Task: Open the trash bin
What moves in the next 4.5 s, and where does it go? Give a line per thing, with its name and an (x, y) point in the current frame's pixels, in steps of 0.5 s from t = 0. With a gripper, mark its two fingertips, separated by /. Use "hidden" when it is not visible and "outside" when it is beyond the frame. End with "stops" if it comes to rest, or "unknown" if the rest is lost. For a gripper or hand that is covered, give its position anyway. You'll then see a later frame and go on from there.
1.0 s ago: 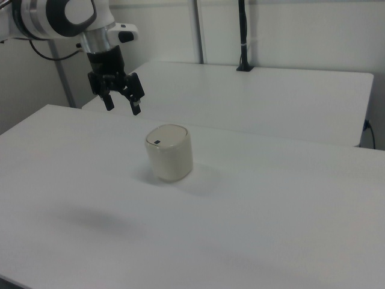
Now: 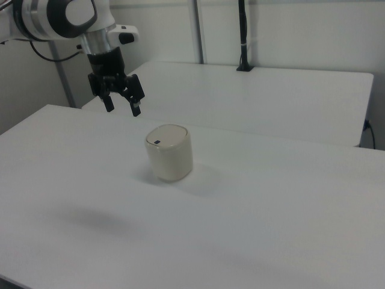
cream trash bin lid: (167, 135) (167, 135) (167, 135) (167, 135) (167, 135) (167, 135) (167, 135) (169, 129) (171, 122) (173, 116)
gripper: (137, 114)/(113, 110) (137, 116)/(117, 113) (131, 119)/(131, 119) (147, 120)/(147, 120) (156, 129)/(155, 129) (156, 137)/(155, 137) (156, 139)/(156, 139) (157, 140)/(156, 140) (151, 126)/(151, 126) (134, 114)/(133, 114)

